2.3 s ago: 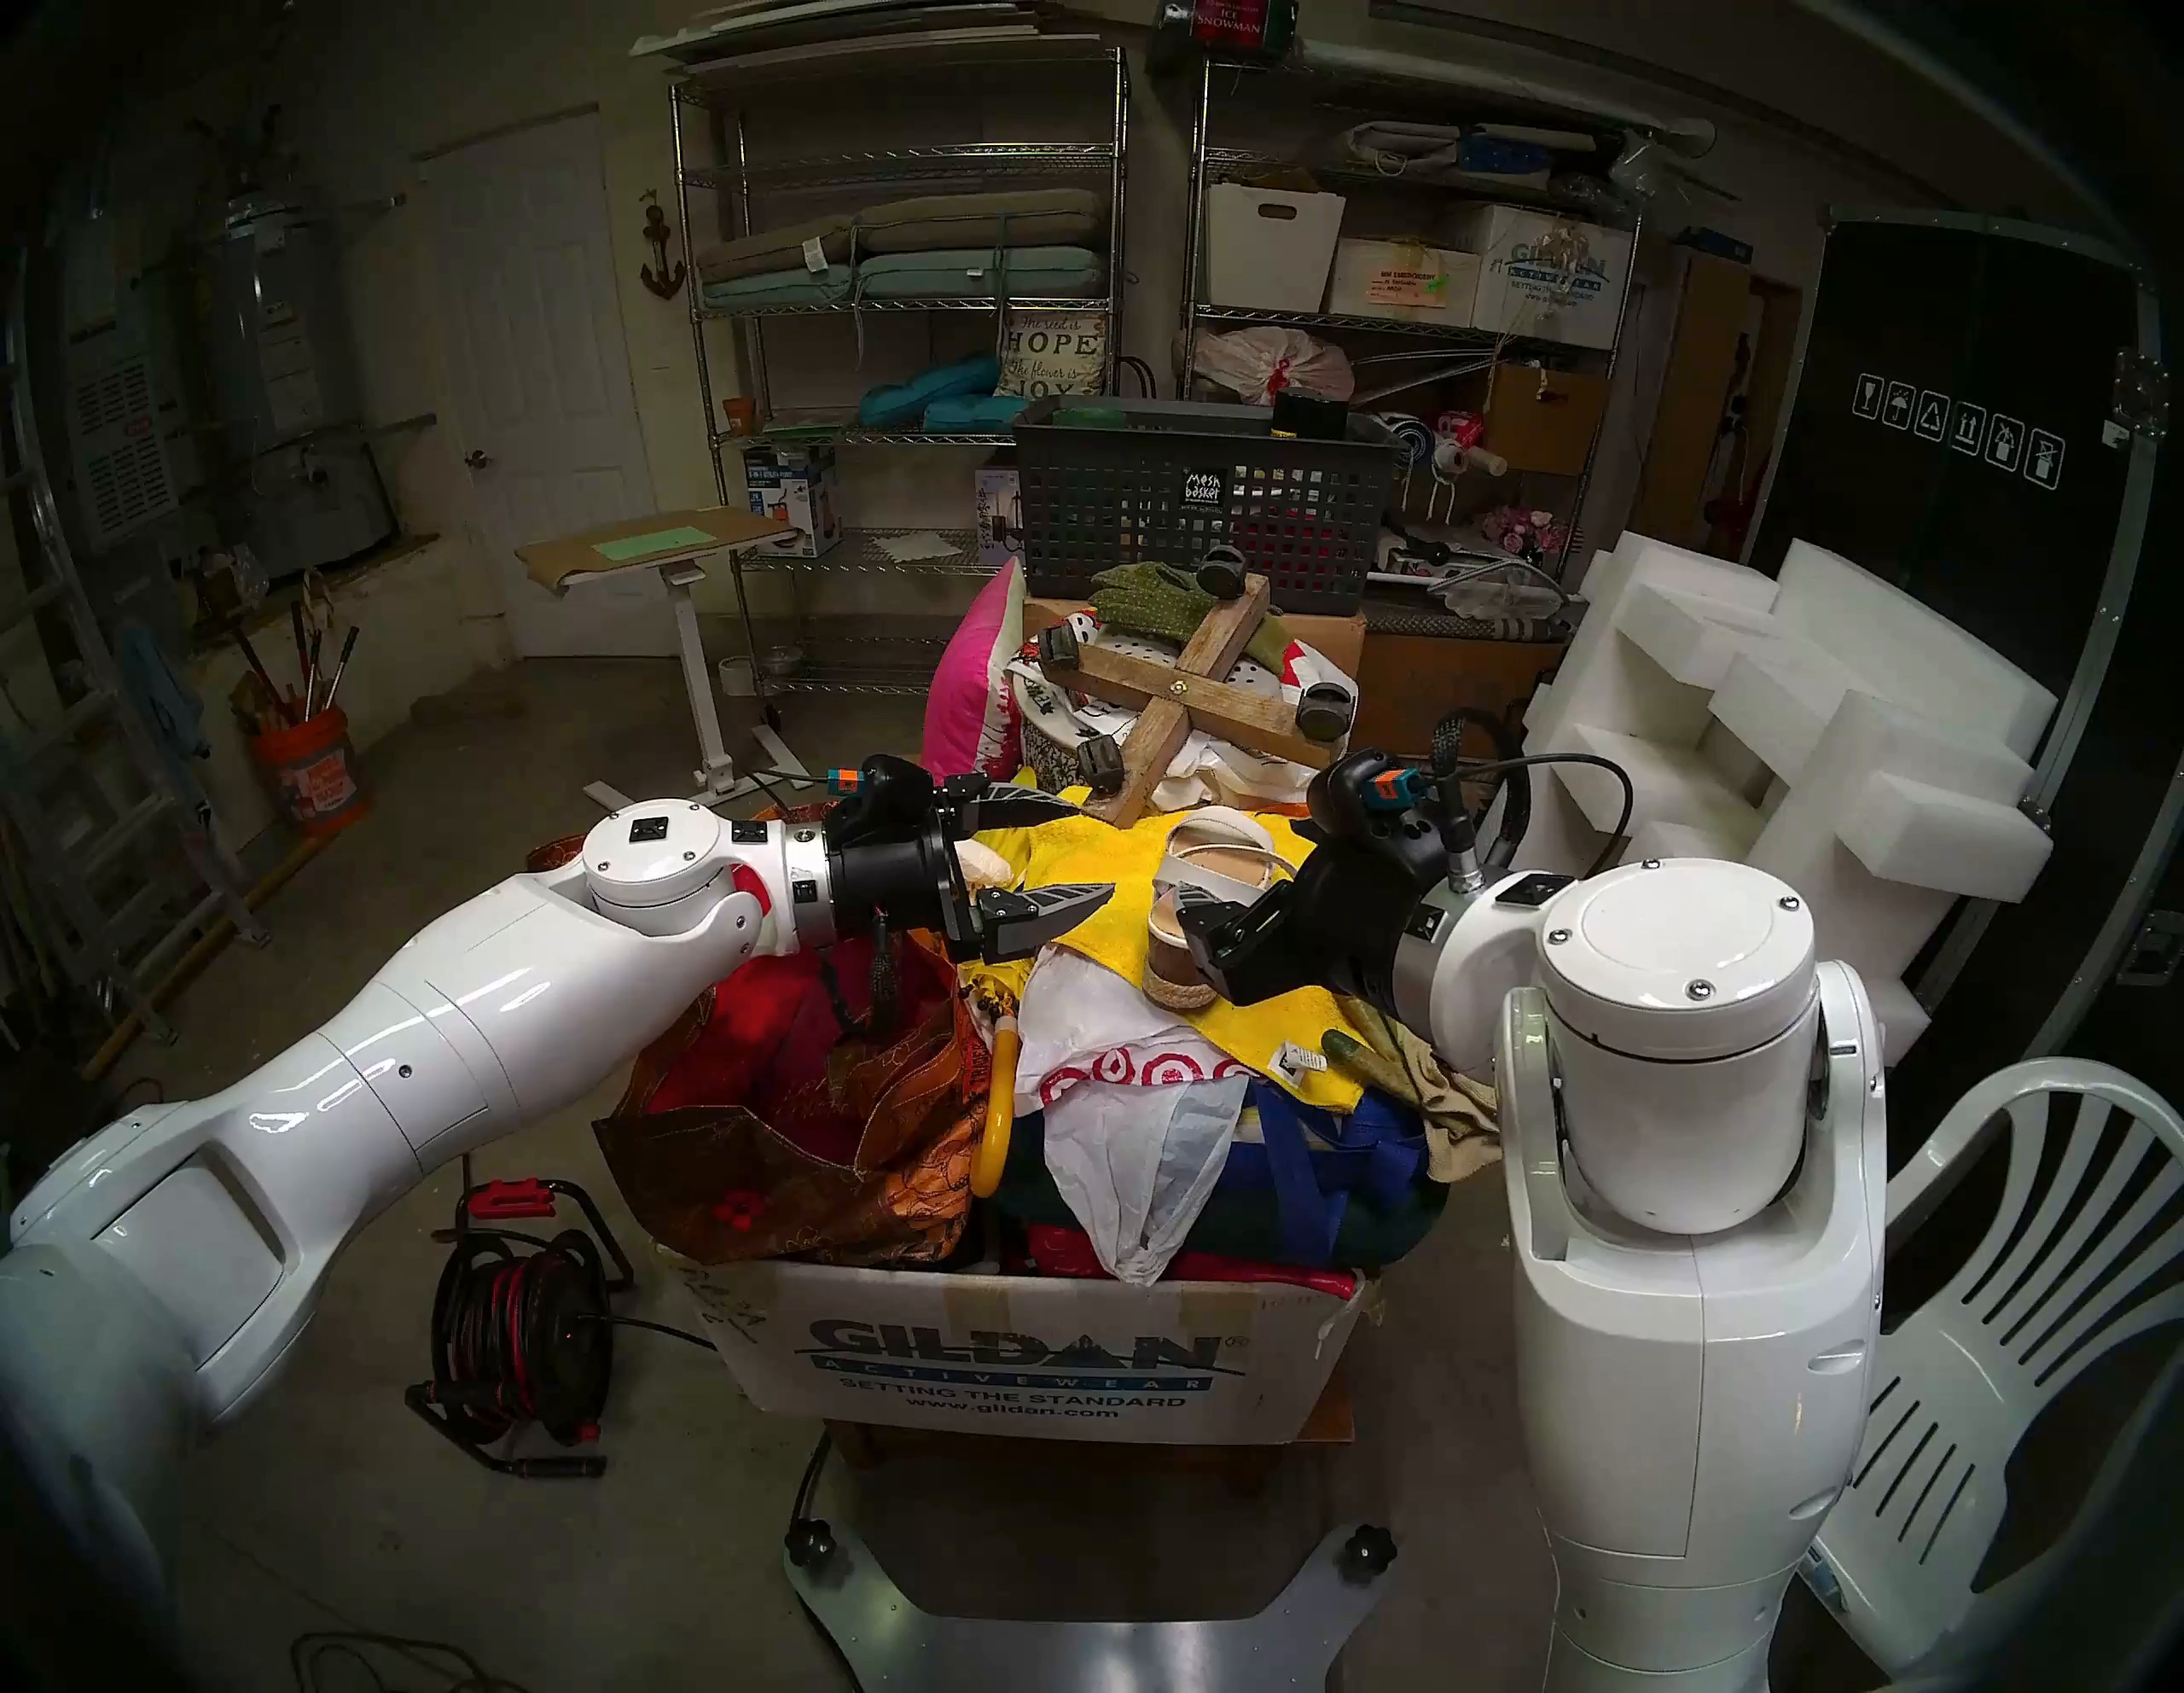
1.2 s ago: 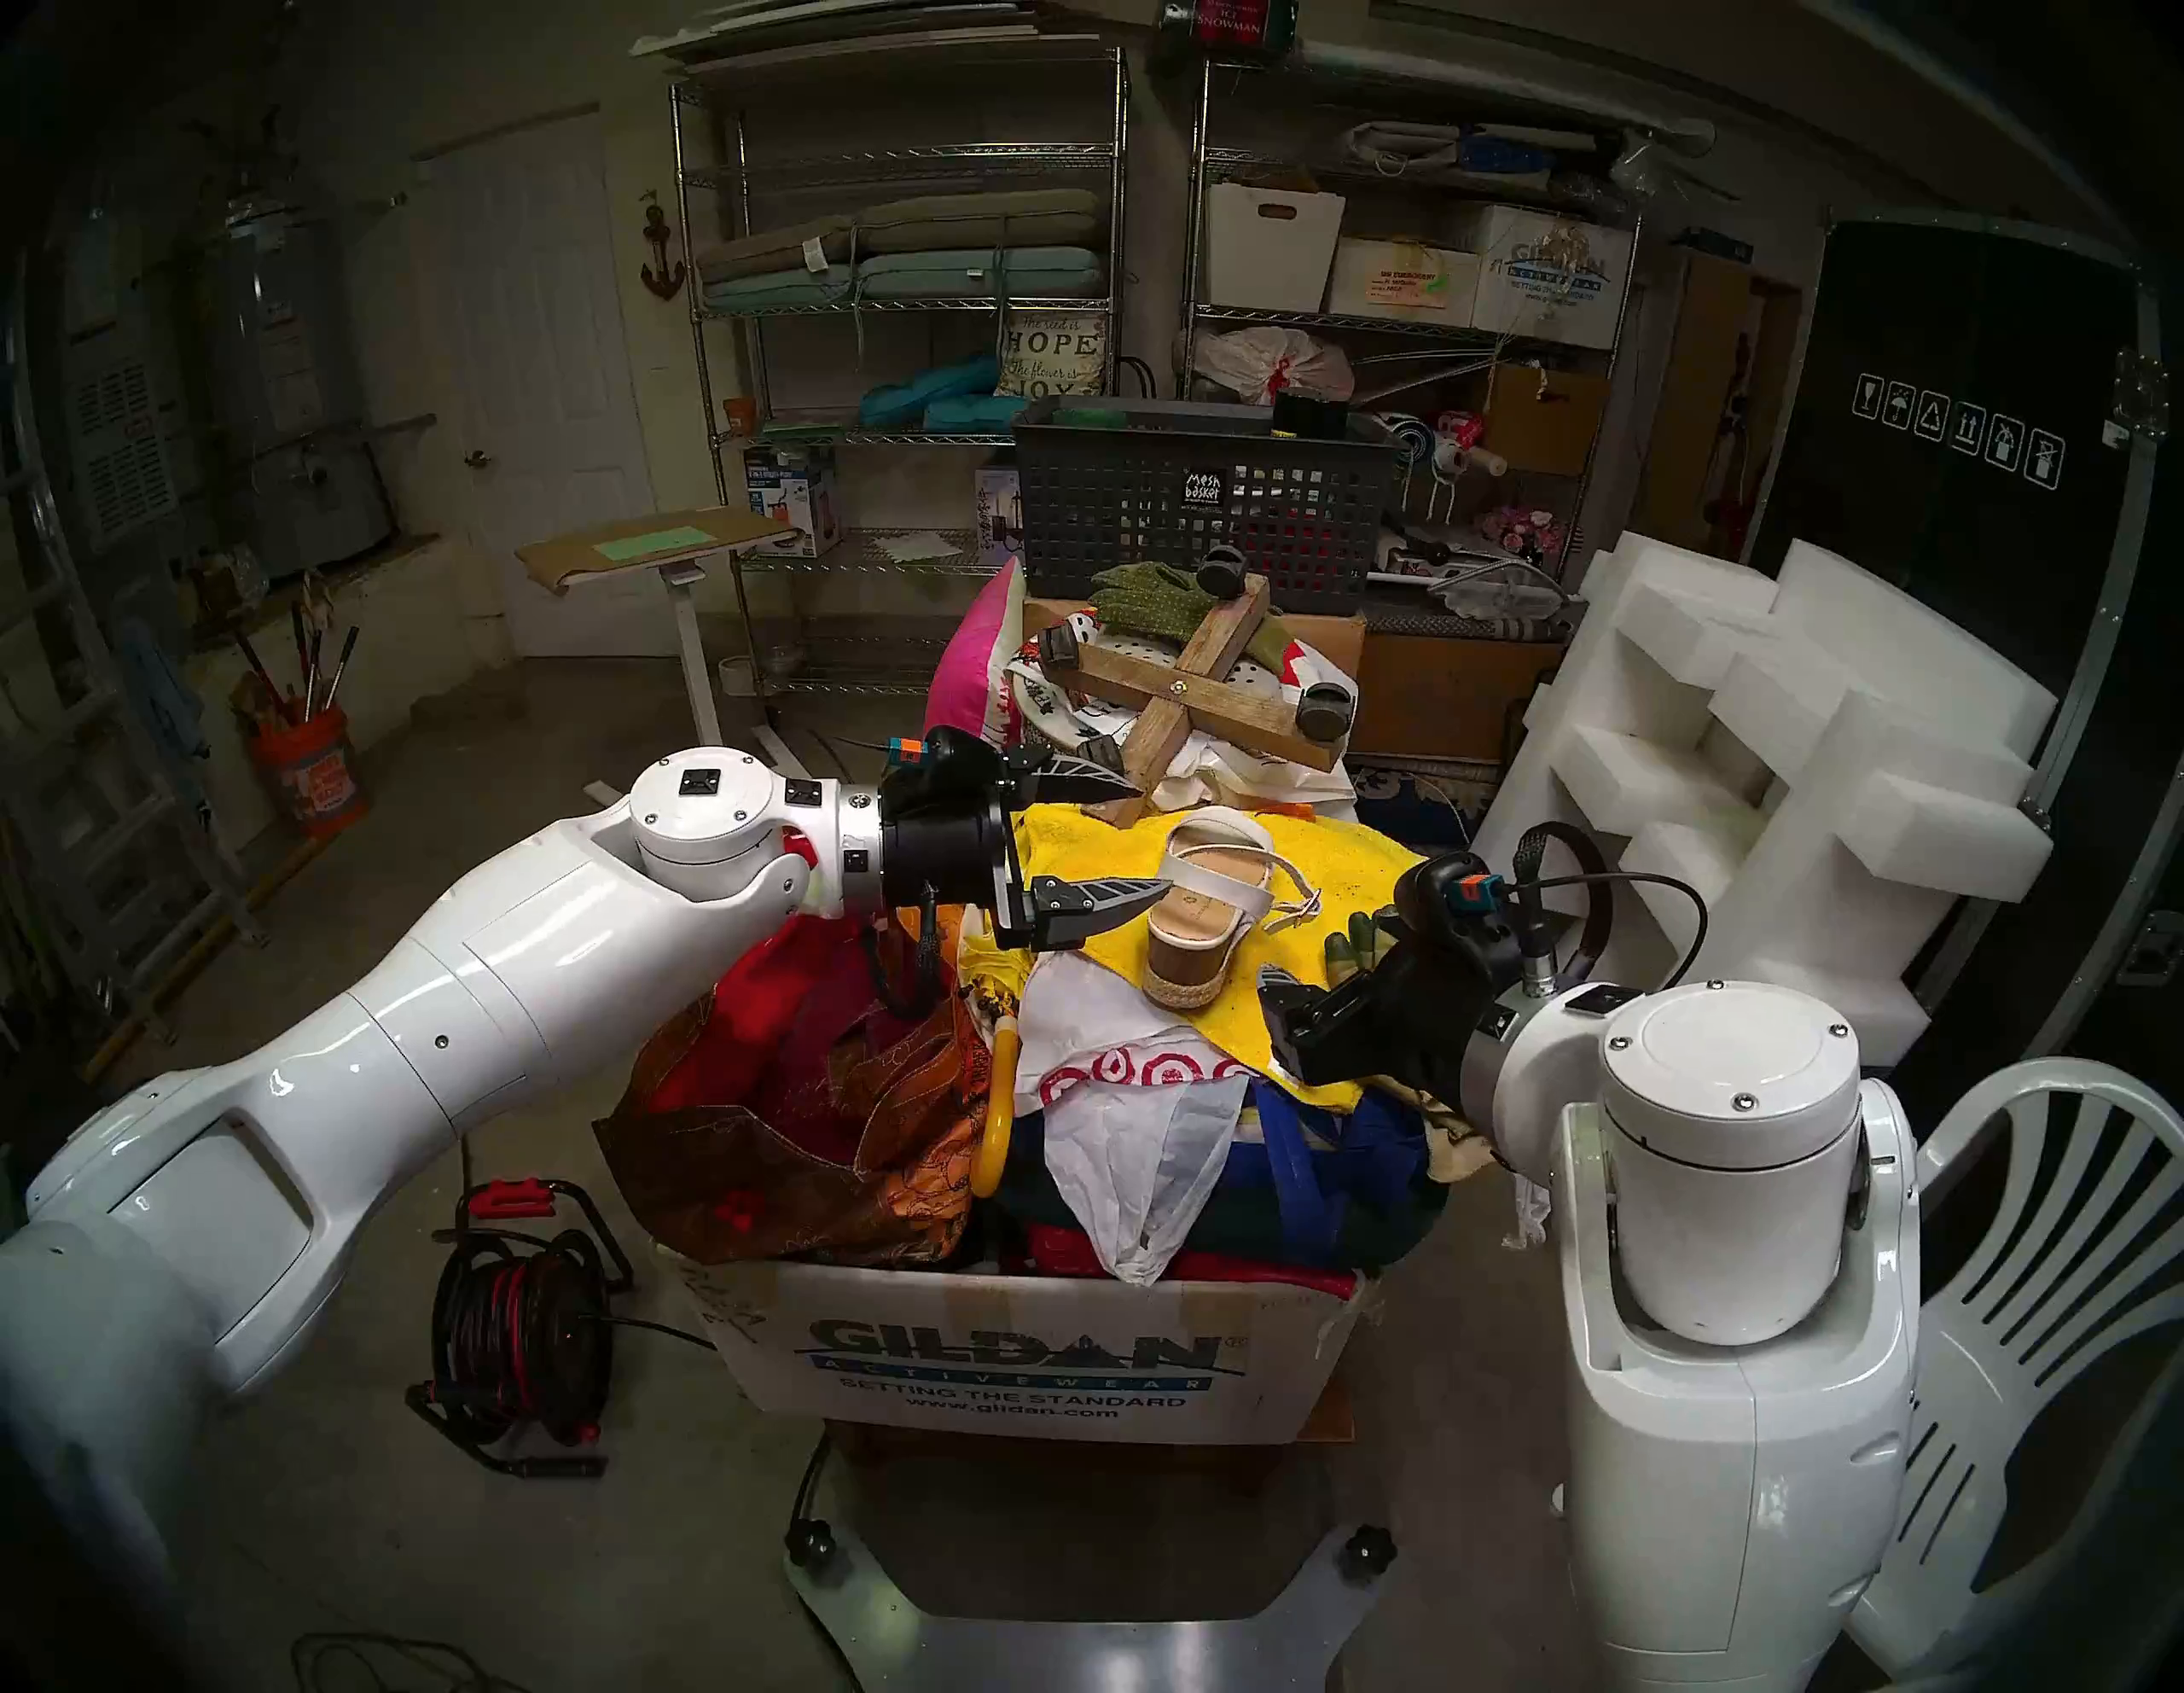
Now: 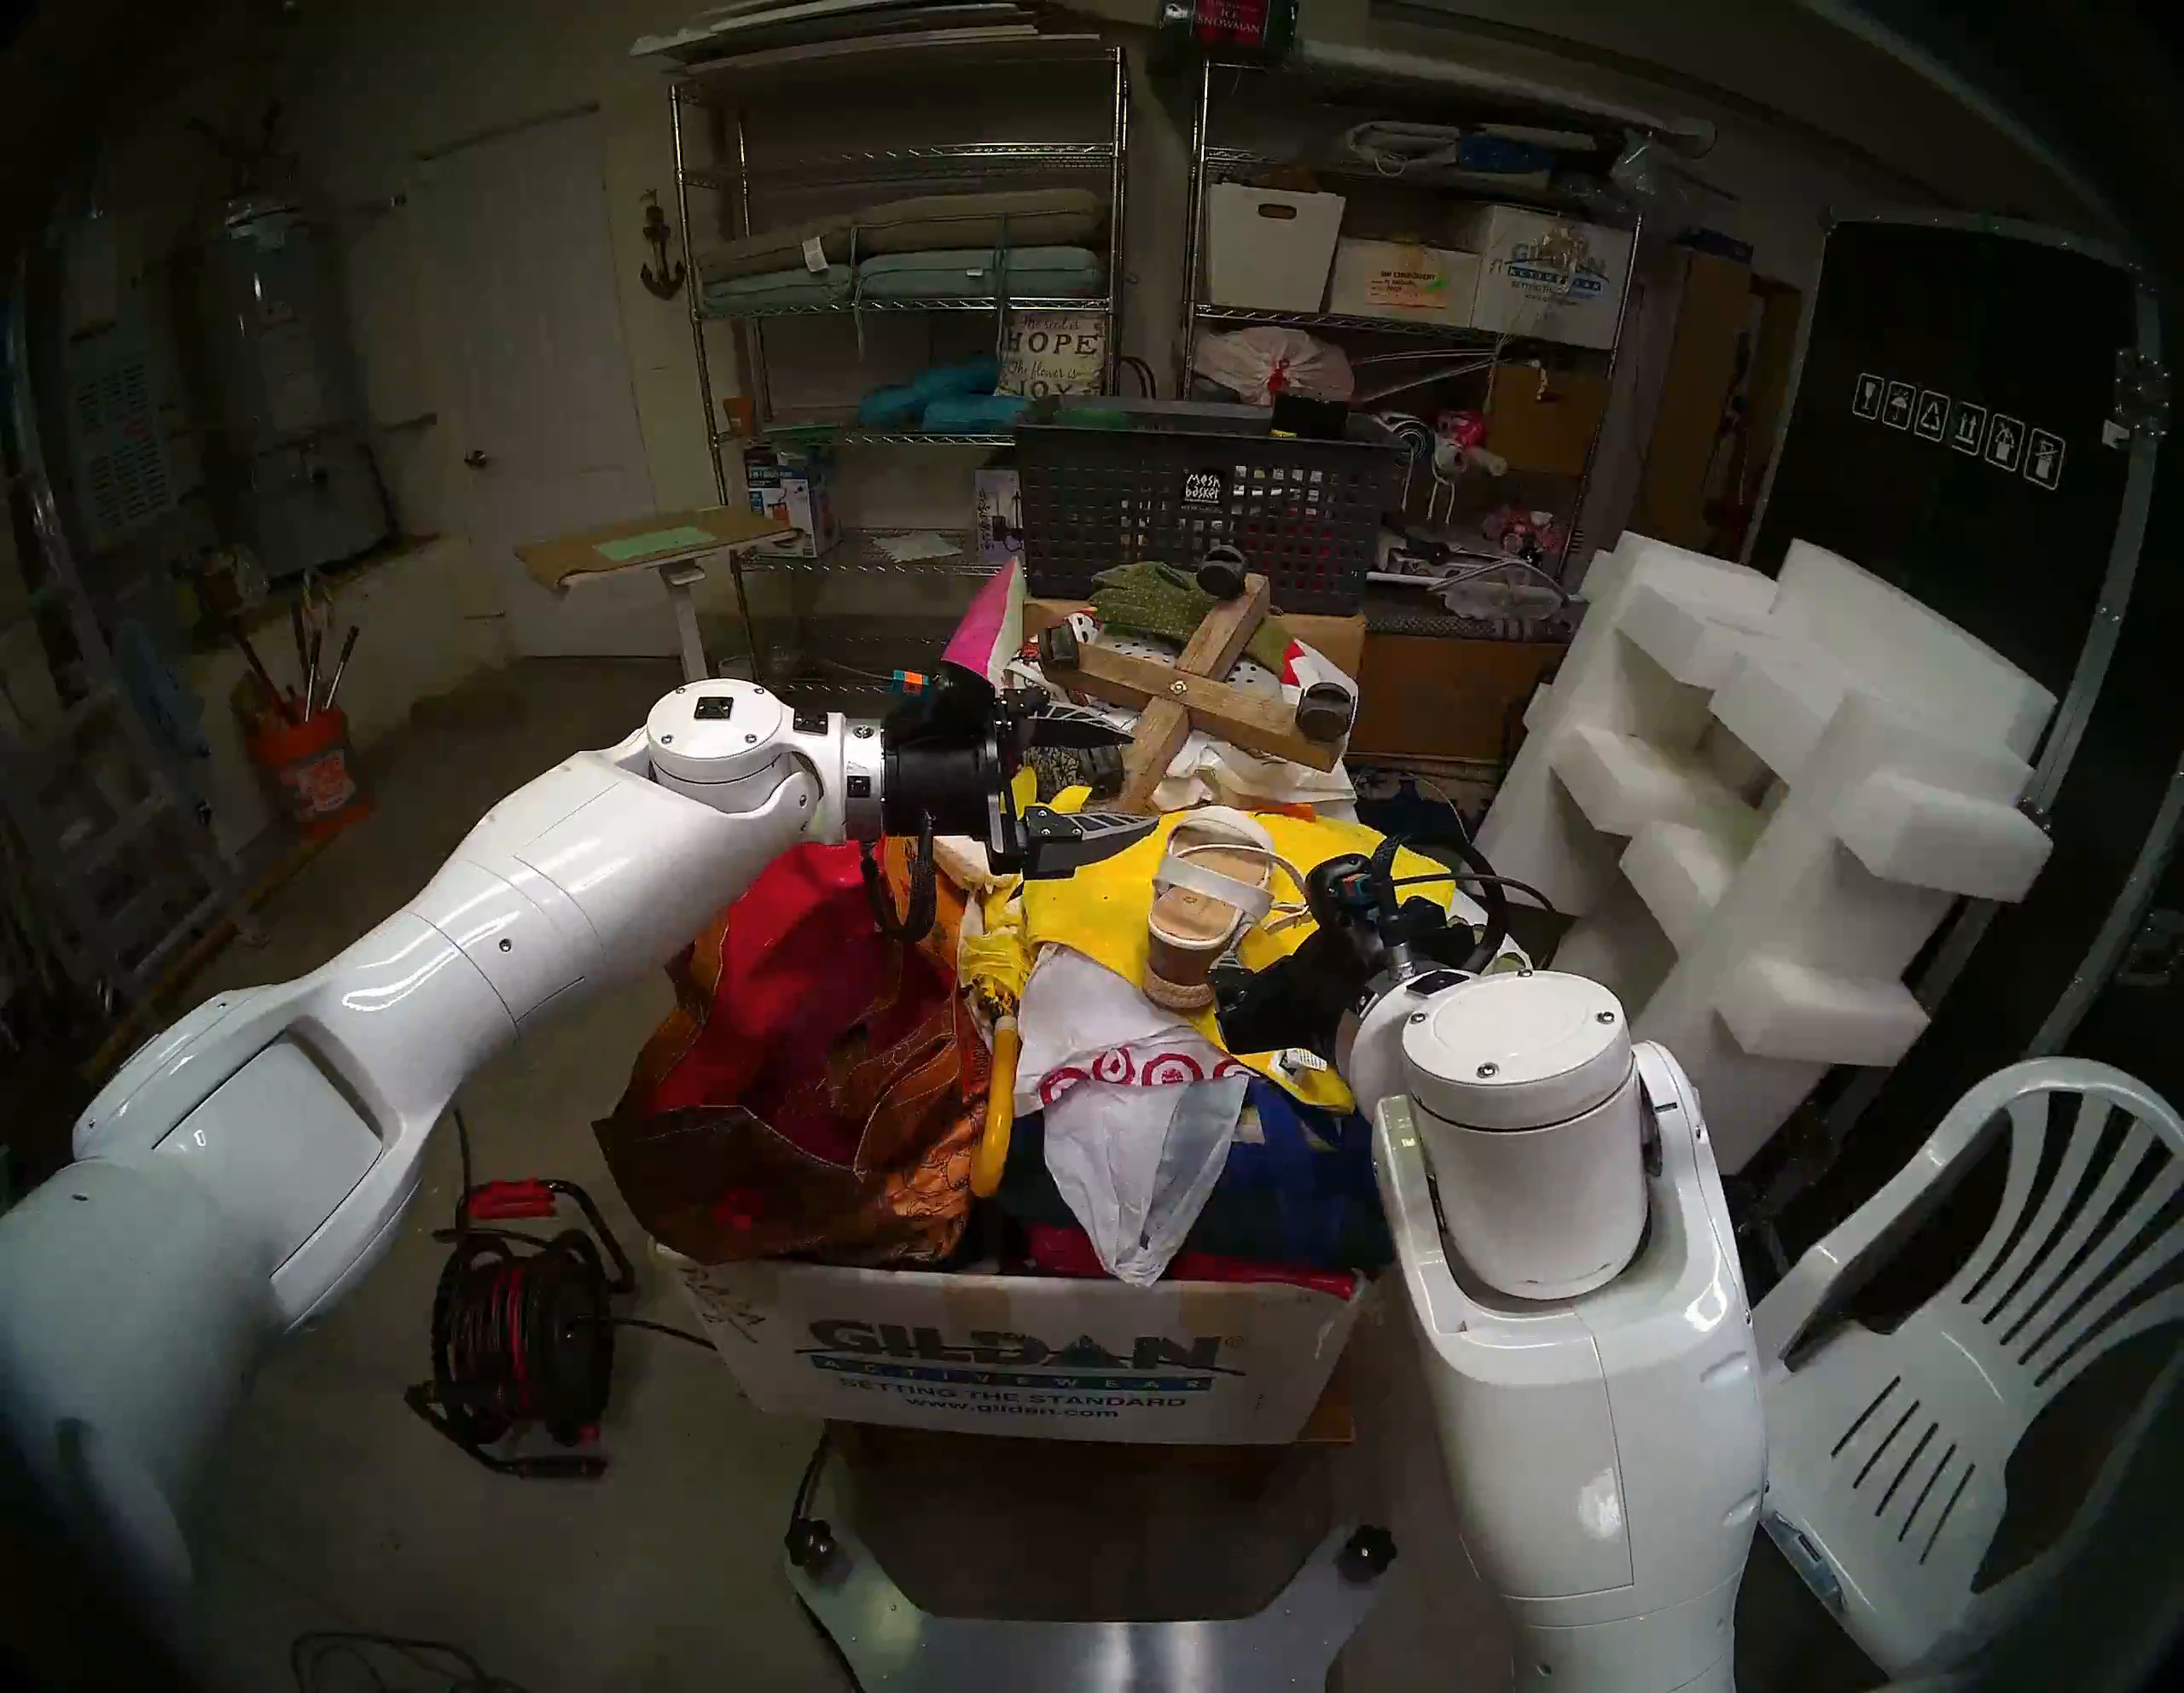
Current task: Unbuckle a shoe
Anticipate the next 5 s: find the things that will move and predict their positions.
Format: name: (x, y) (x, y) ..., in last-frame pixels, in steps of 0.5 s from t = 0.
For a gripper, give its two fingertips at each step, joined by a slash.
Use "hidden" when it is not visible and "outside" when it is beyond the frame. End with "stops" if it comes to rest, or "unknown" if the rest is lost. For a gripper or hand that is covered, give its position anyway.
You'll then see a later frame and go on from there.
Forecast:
robot's left gripper: (1133, 734)/(1159, 814) (1173, 738)/(1191, 819) (1224, 748)/(1237, 829) (1281, 772)/(1285, 862) (1284, 806)/(1273, 900) (1286, 790)/(1271, 887) (1298, 819)/(1282, 892) (1307, 846)/(1286, 919) (1292, 849)/(1266, 929) (1284, 869)/(1270, 911) (1286, 866)/(1279, 890)
robot's right gripper: (1341, 912)/(1231, 953) (1367, 892)/(1252, 931) (1433, 880)/(1311, 915) (1439, 894)/(1316, 928) (1444, 904)/(1322, 936) (1445, 900)/(1323, 932) (1444, 892)/(1322, 924) (1446, 888)/(1323, 919) (1445, 887)/(1321, 917) (1443, 884)/(1319, 914) (1428, 876)/(1304, 907)

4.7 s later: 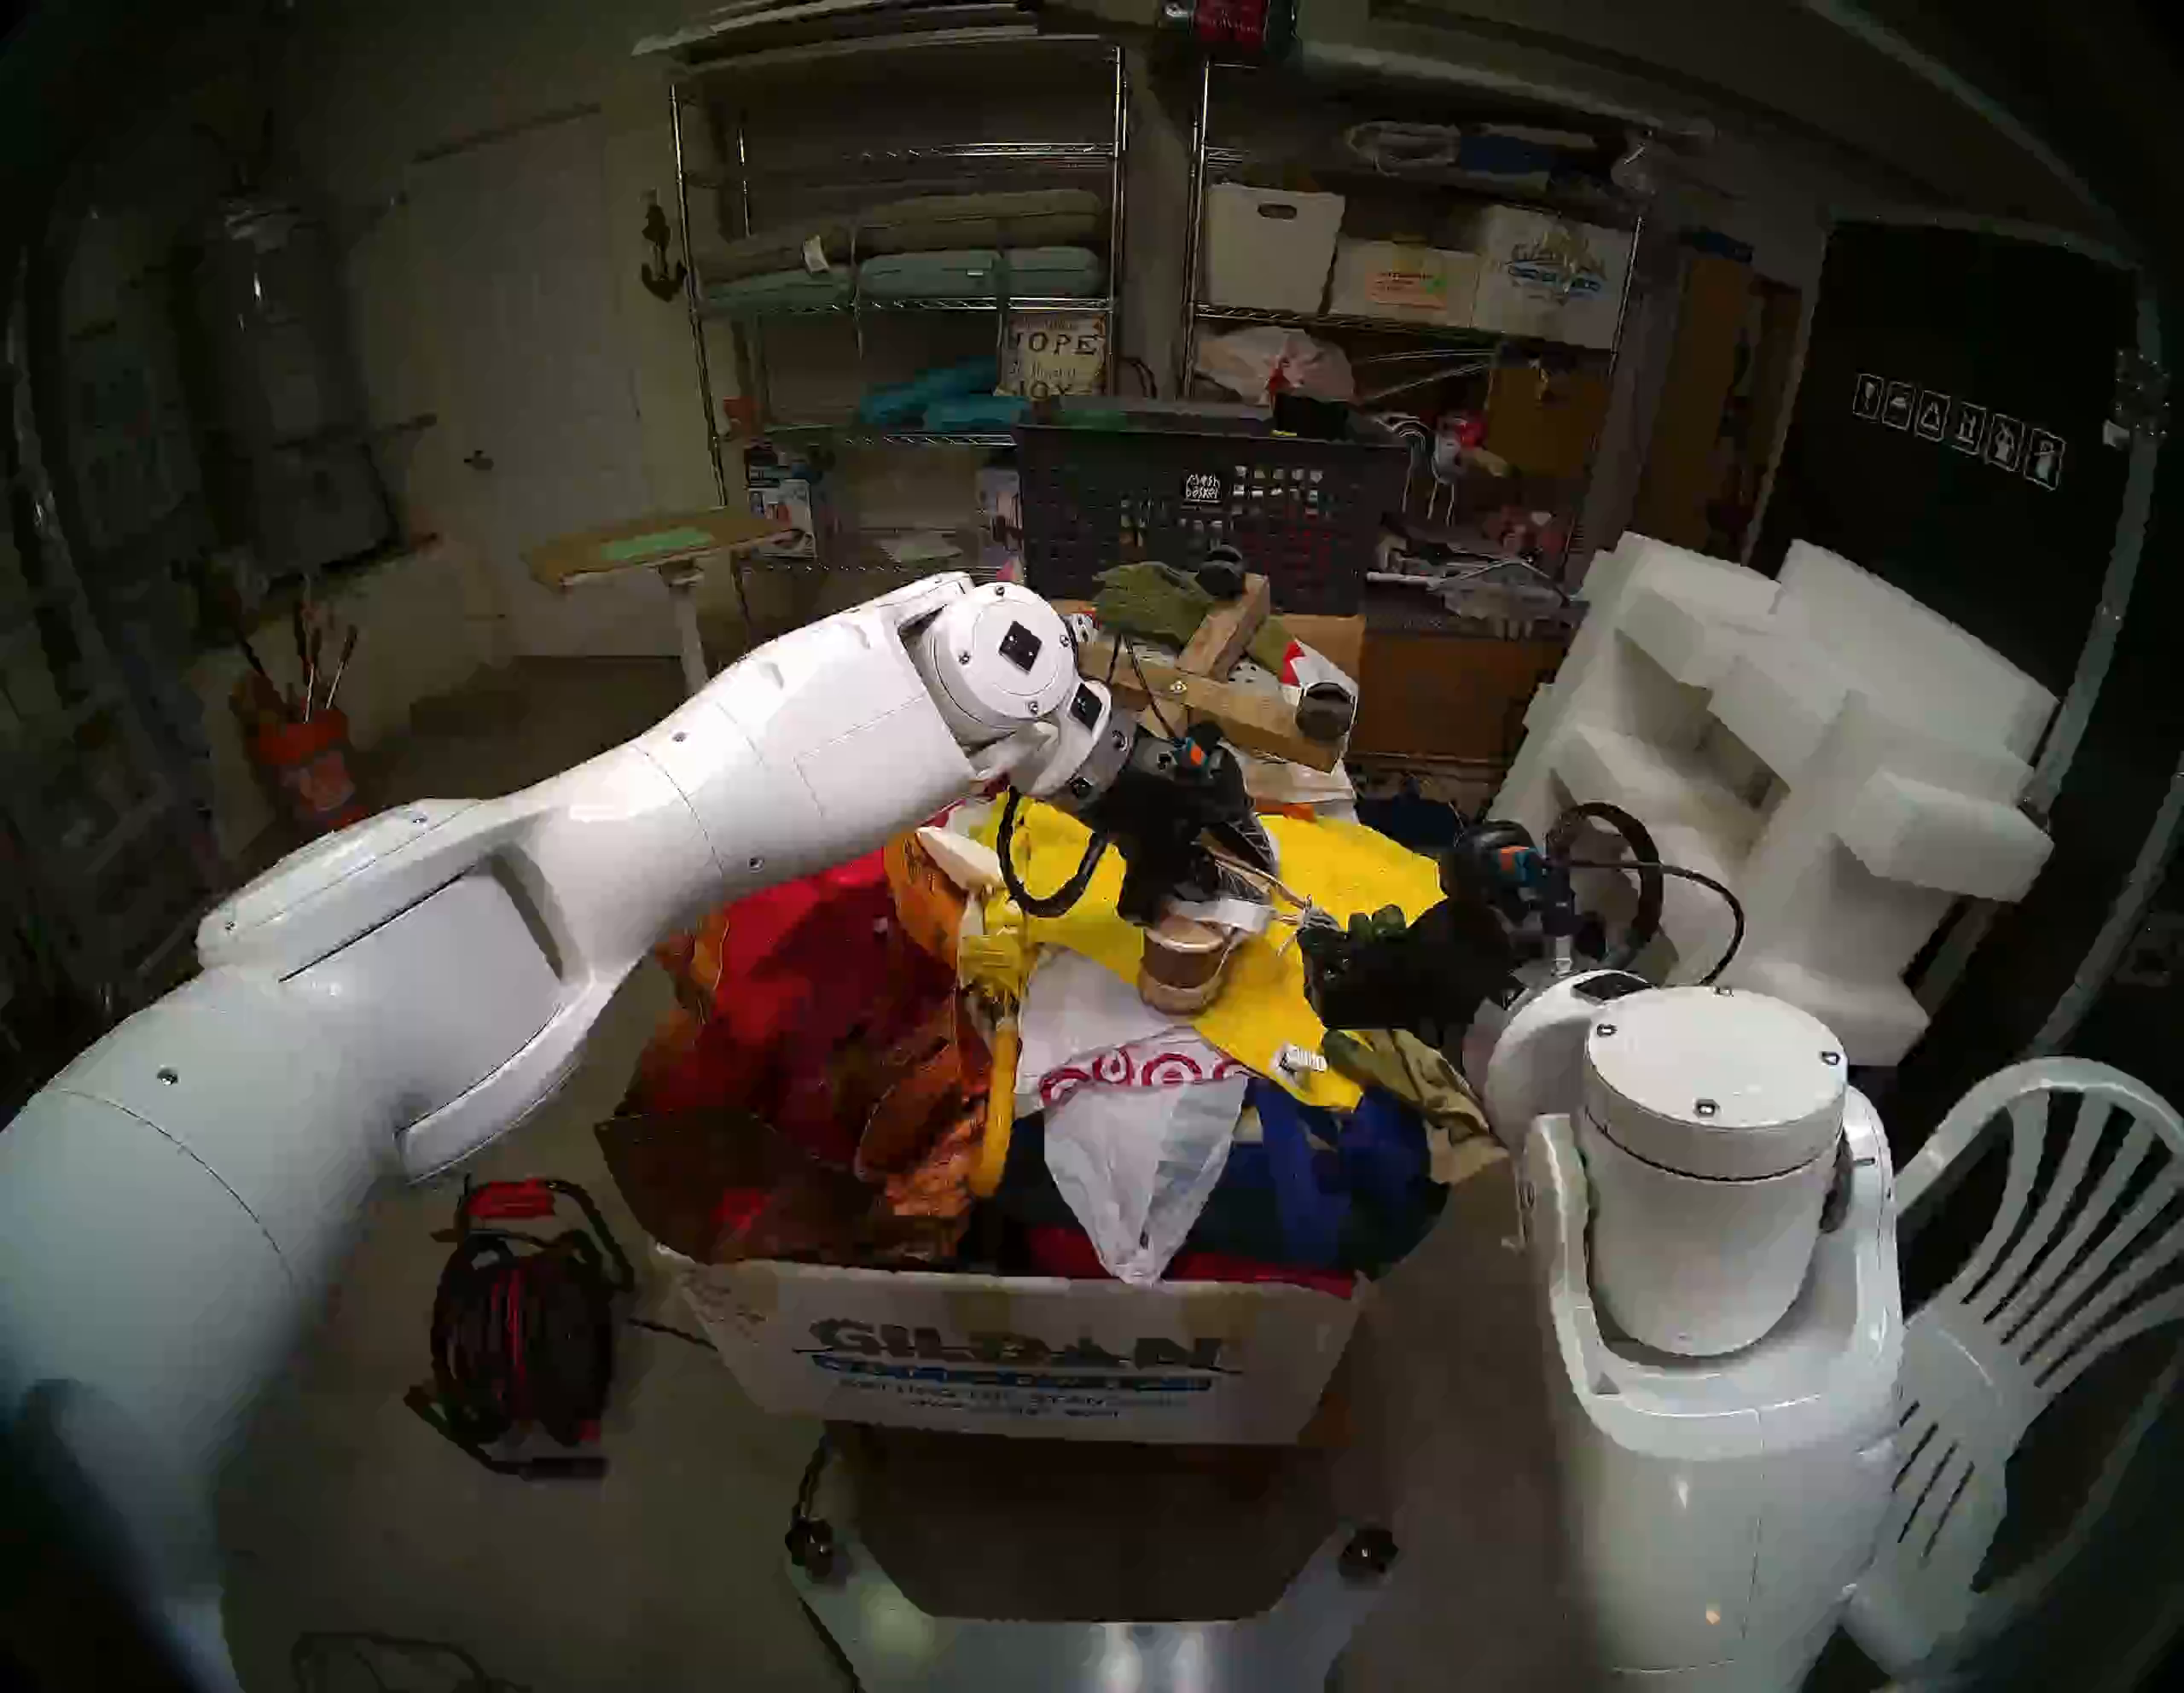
robot's left gripper: (1281, 867)/(1267, 908) (1293, 871)/(1292, 876) (1259, 894)/(1258, 898) (1239, 887)/(1239, 892) stops
robot's right gripper: (1442, 882)/(1318, 911) (1403, 877)/(1278, 914) (1348, 903)/(1227, 951) (1335, 925)/(1219, 974) (1321, 914)/(1266, 935) (1333, 911)/(1288, 928) (1313, 924)/(1269, 942) (1319, 932)/(1276, 949) (1316, 937)/(1276, 952) (1325, 923)/(1286, 938) (1316, 915)/(1277, 931)

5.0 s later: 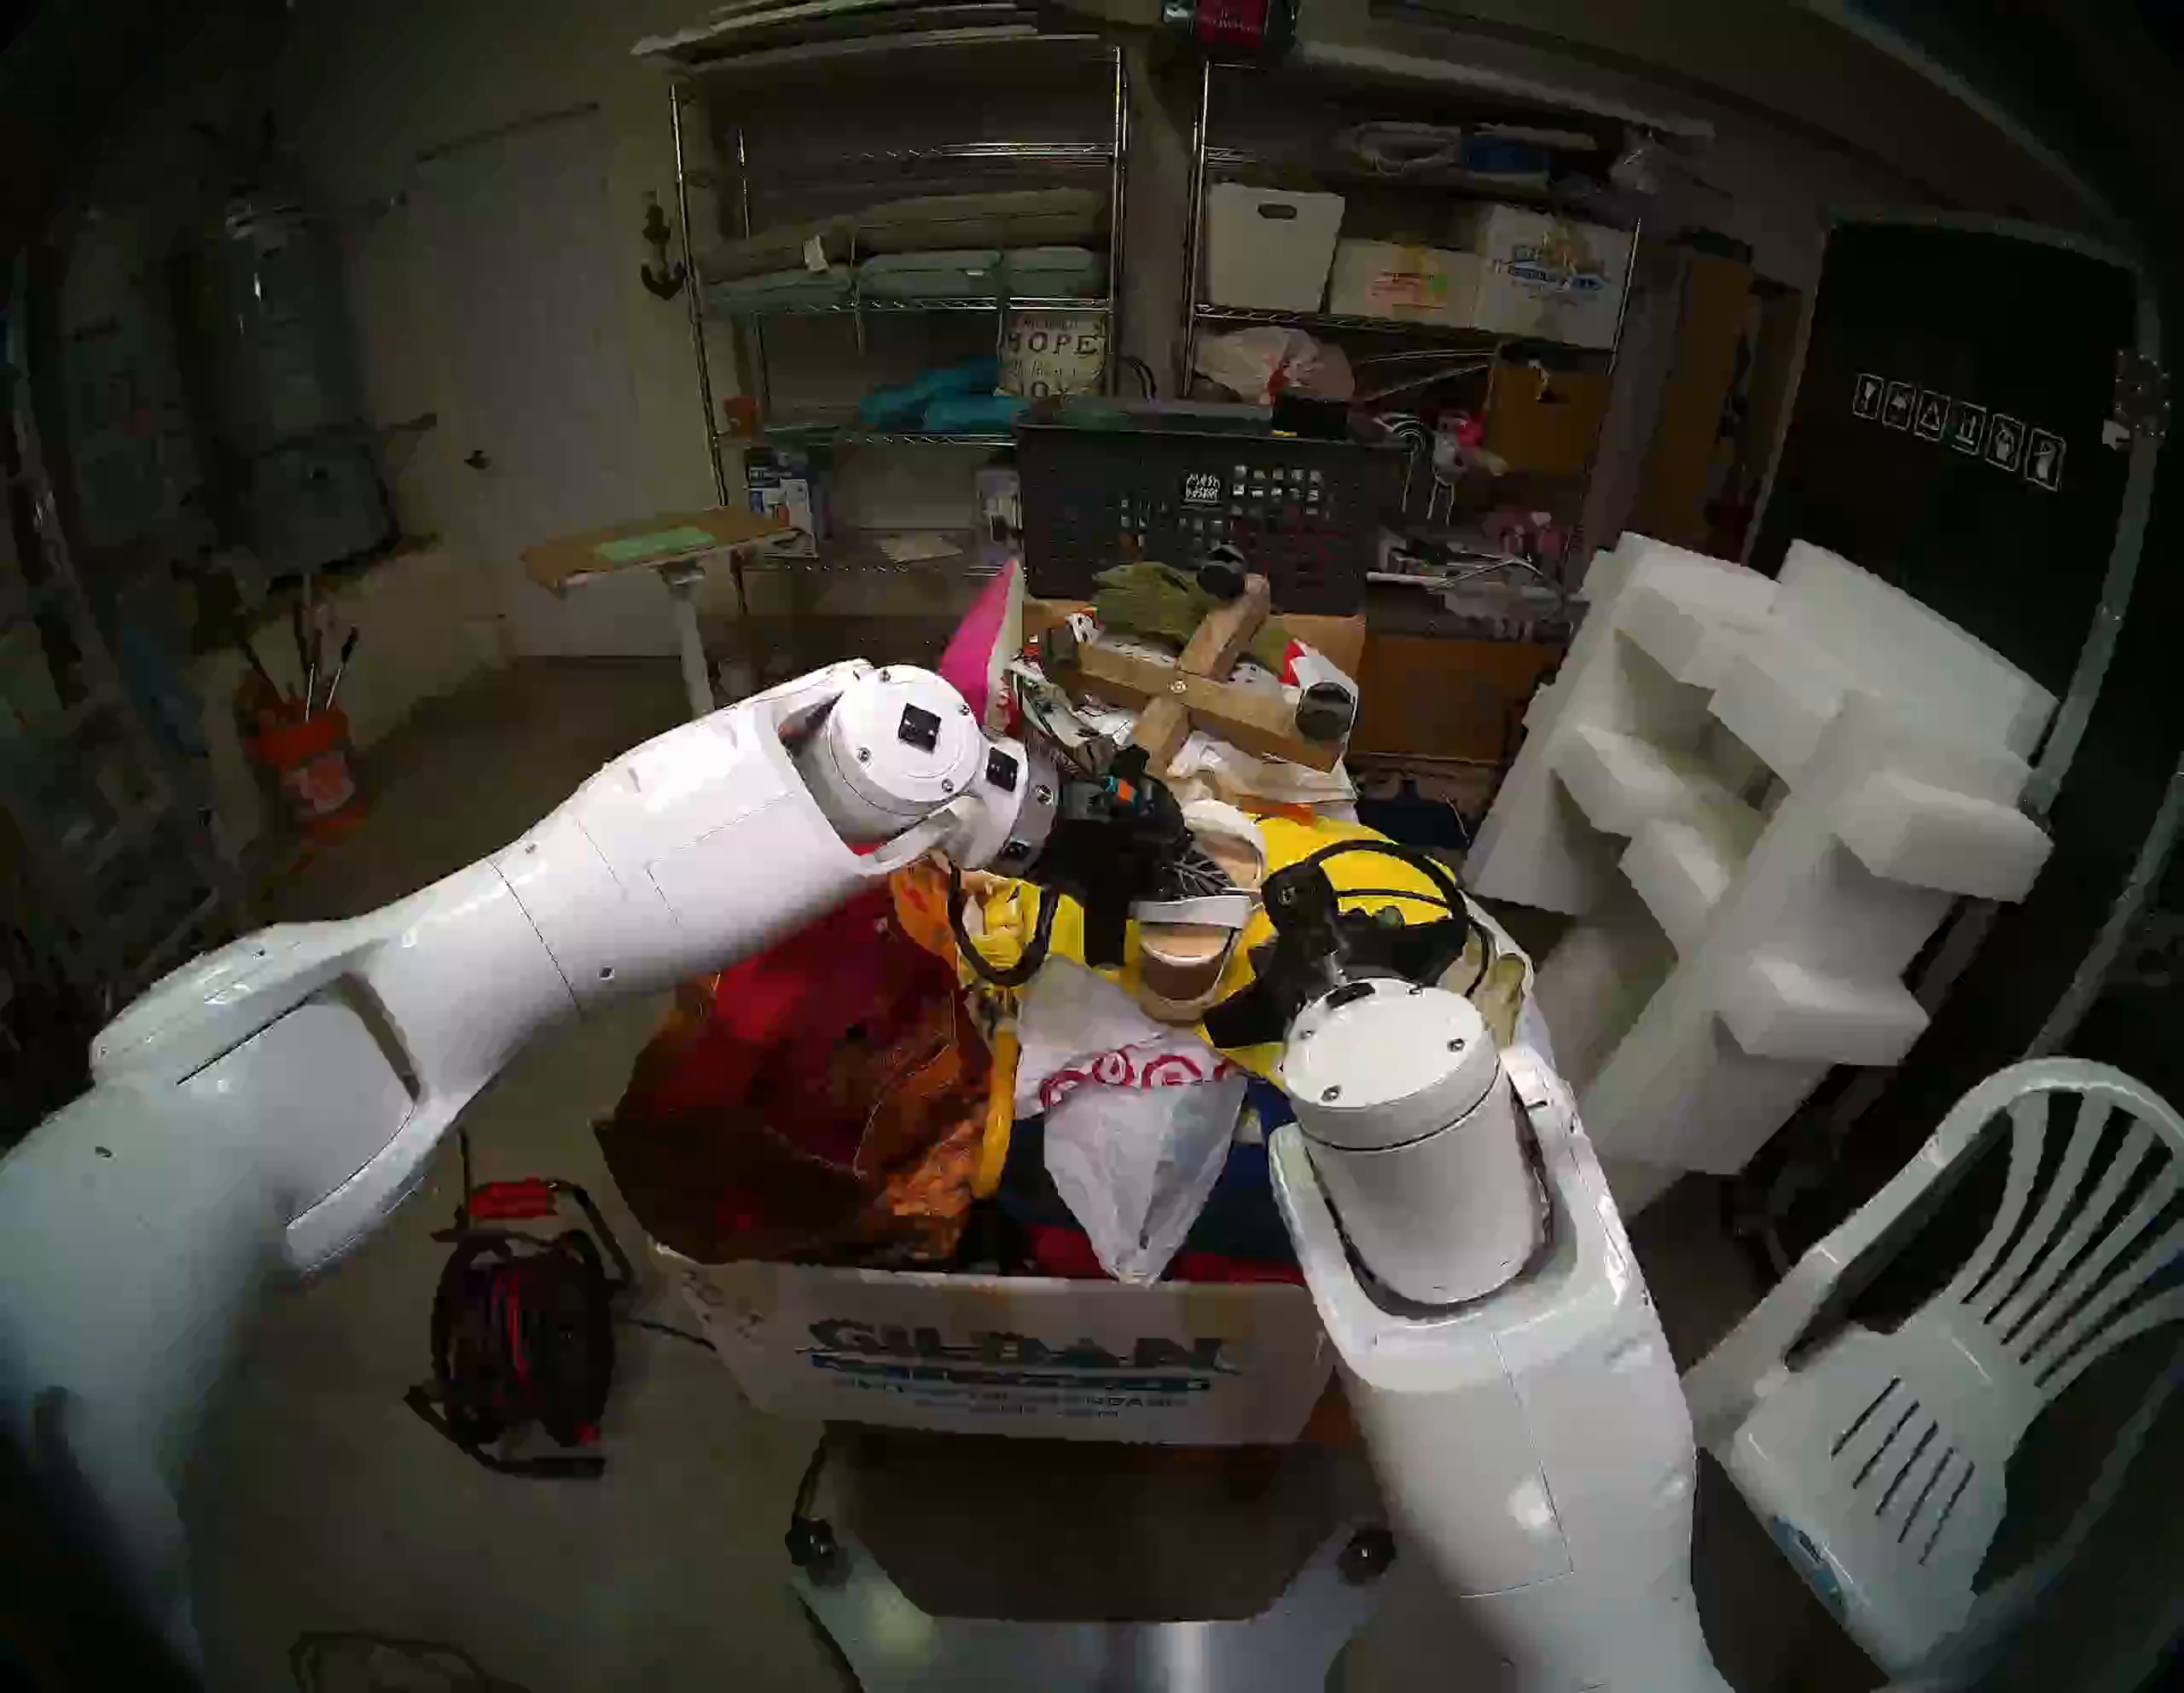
robot's left gripper: (1238, 893)/(1237, 897) (1238, 893)/(1238, 898) (1242, 876)/(1240, 900) (1246, 862)/(1244, 891) (1251, 847)/(1246, 892) (1255, 829)/(1248, 882) (1280, 845)/(1270, 892) (1292, 842)/(1283, 889) (1289, 848)/(1281, 885) (1277, 834)/(1262, 899) (1258, 793)/(1245, 859)

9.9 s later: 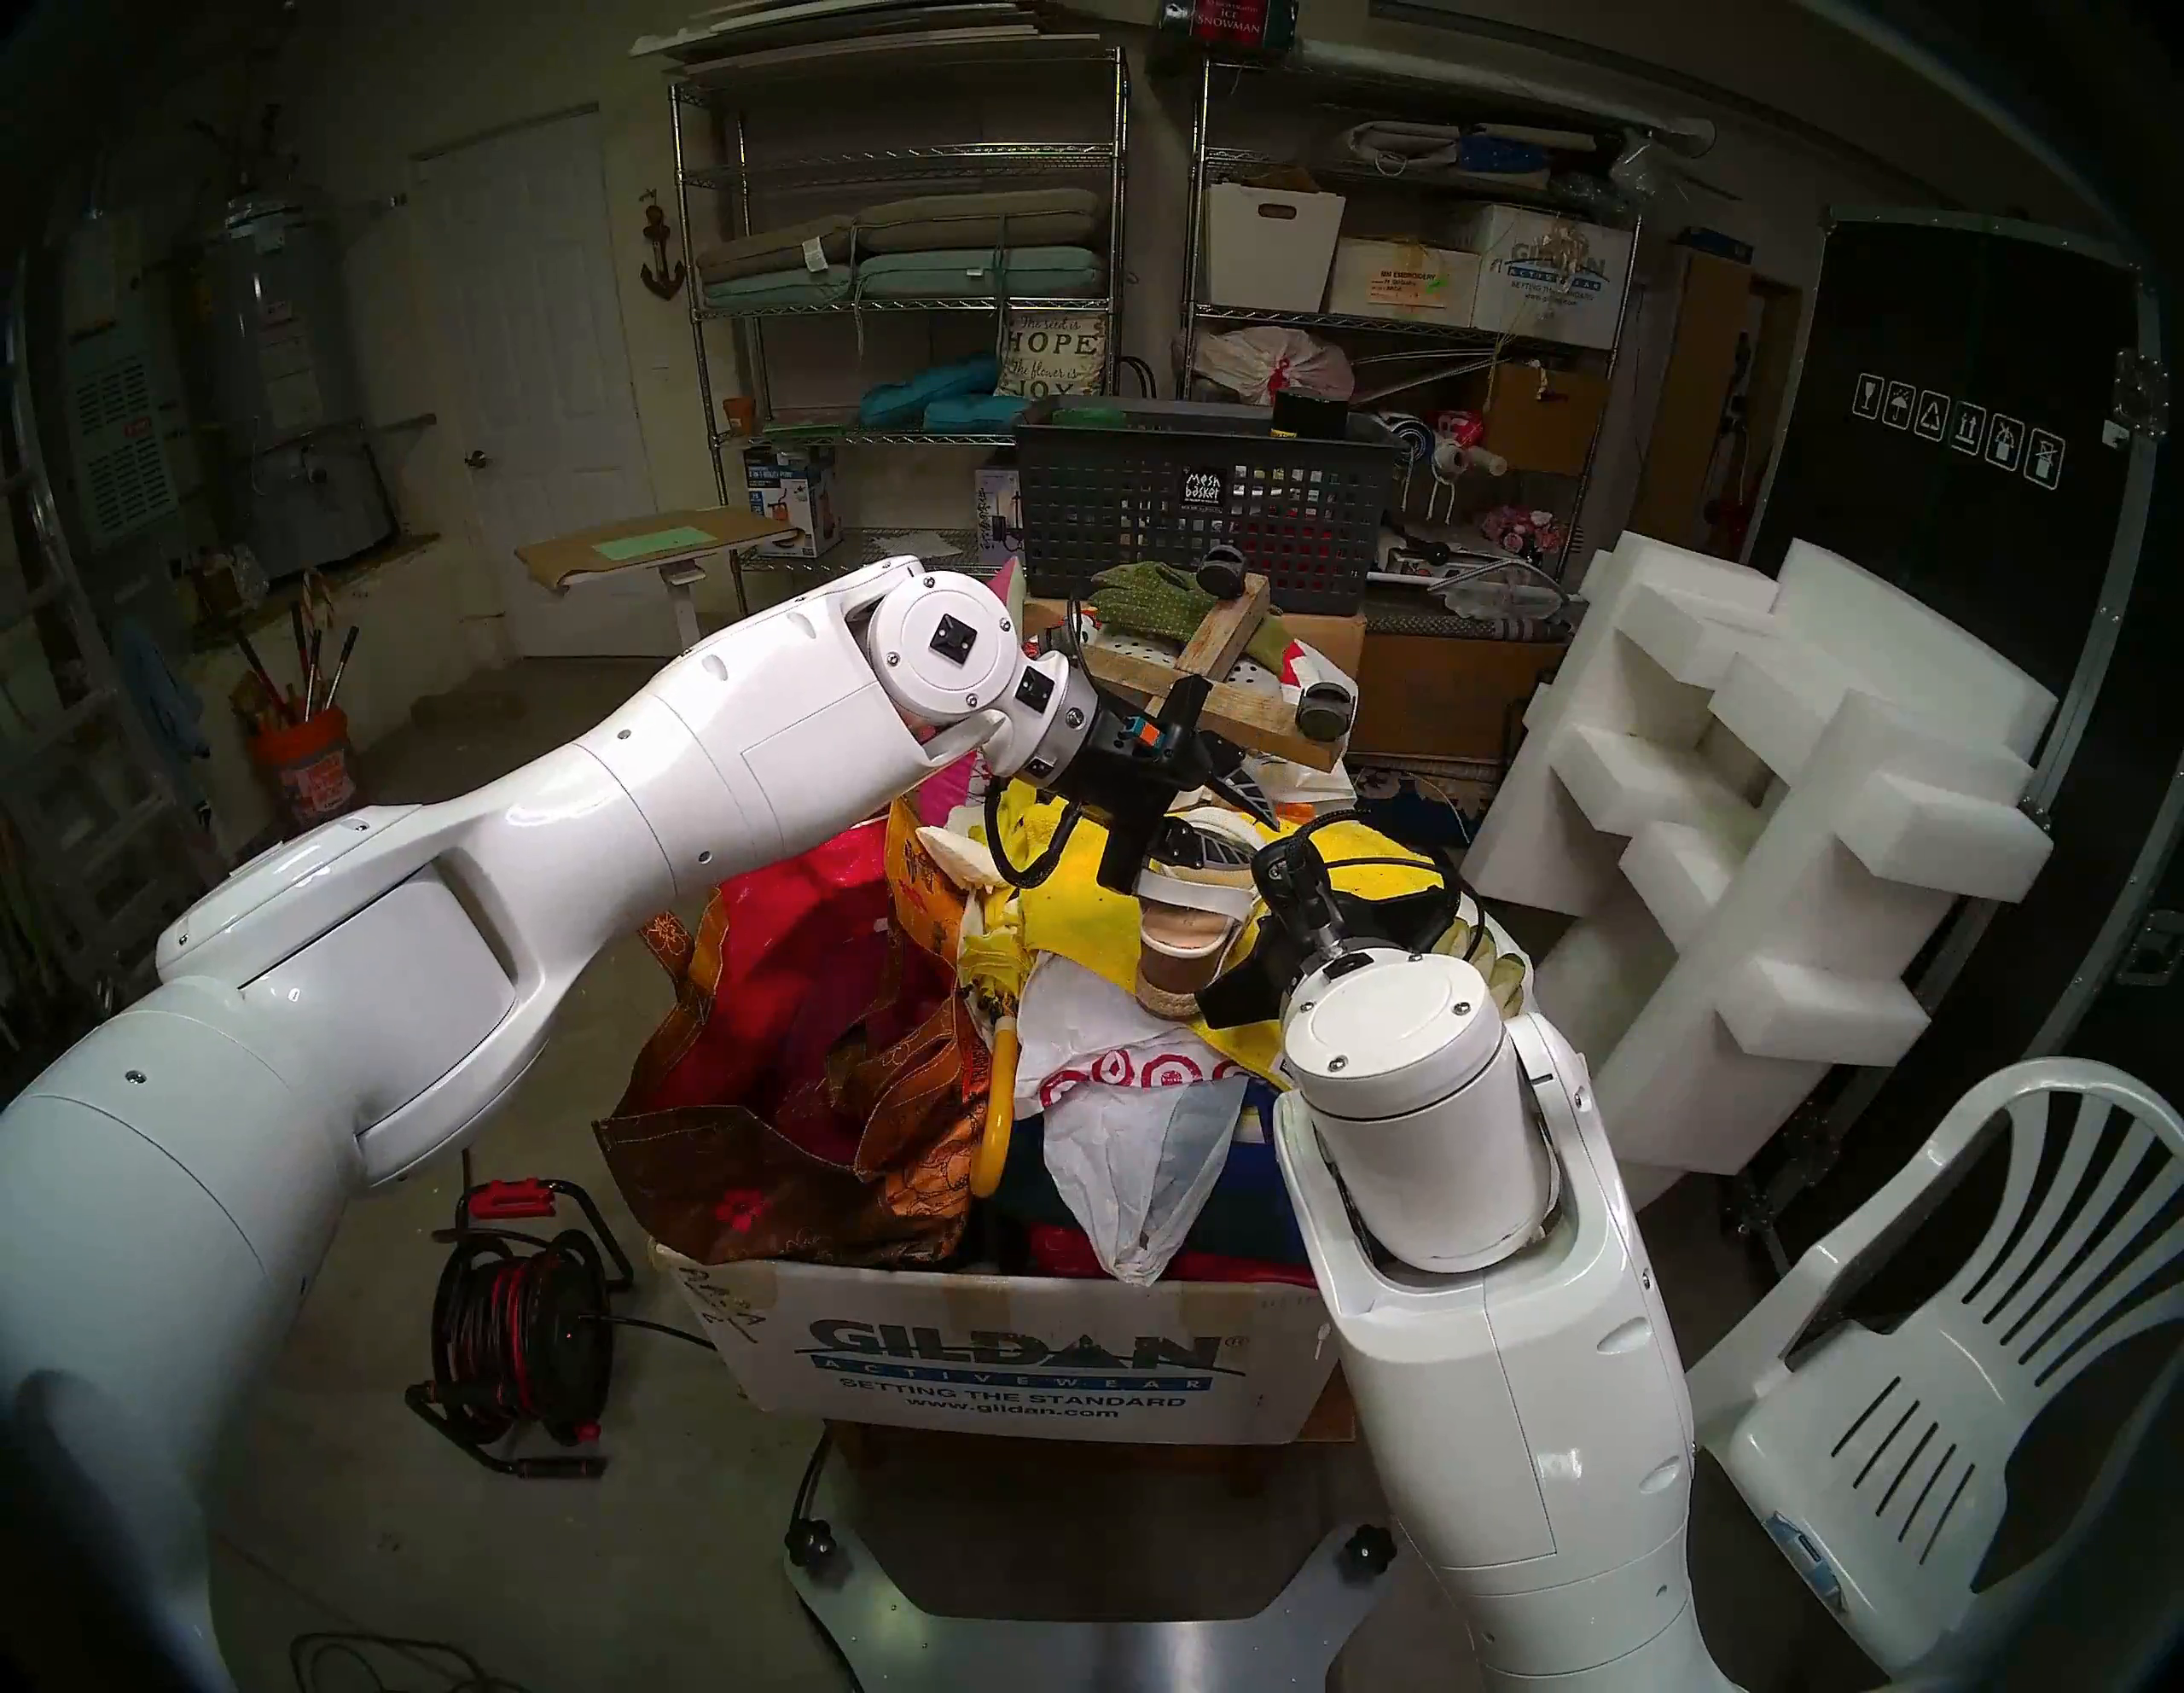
robot's left gripper: (1285, 814)/(1263, 871) (1282, 834)/(1265, 877) (1288, 840)/(1271, 883) (1280, 851)/(1262, 893) (1267, 863)/(1256, 889) stops

